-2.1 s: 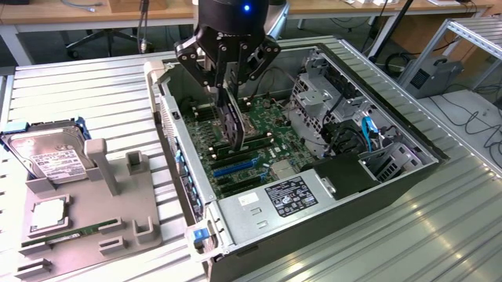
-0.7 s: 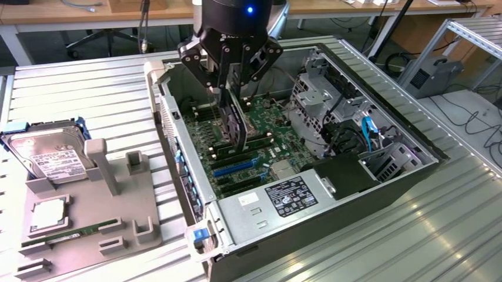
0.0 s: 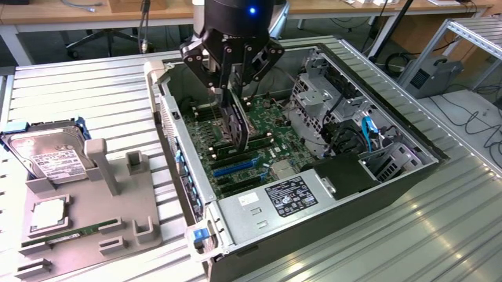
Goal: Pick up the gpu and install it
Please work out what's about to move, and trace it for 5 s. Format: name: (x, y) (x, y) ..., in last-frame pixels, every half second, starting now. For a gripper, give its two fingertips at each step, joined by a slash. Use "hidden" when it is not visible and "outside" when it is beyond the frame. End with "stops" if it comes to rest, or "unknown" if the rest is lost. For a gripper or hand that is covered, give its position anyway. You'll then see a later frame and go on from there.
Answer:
graphics card: (234, 115) (235, 115) (237, 115) (240, 115) (242, 115) (245, 115) (247, 114) (249, 114) (251, 114) stops
black robot gripper: (226, 107)/(236, 104) (228, 107)/(238, 104) (230, 107)/(240, 104) (232, 107)/(242, 104) (235, 107)/(245, 105) (237, 107)/(247, 105) (239, 107)/(249, 105) (241, 107)/(252, 105) (243, 107)/(254, 105) stops

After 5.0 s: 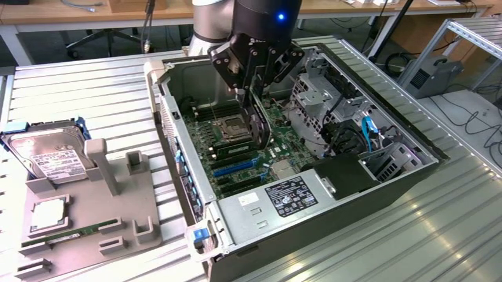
graphics card: (254, 114) (258, 114) (261, 113) (264, 113) (266, 113) (269, 112) (272, 112) (274, 112) (274, 110) (275, 107) (277, 105)
black robot gripper: (247, 107)/(257, 105) (251, 107)/(261, 105) (254, 107)/(264, 105) (257, 107)/(267, 105) (260, 107)/(270, 105) (263, 107)/(273, 105) (266, 107)/(276, 105) (267, 107)/(278, 105) (267, 105)/(278, 103) (269, 103)/(279, 101) (271, 102)/(281, 99)

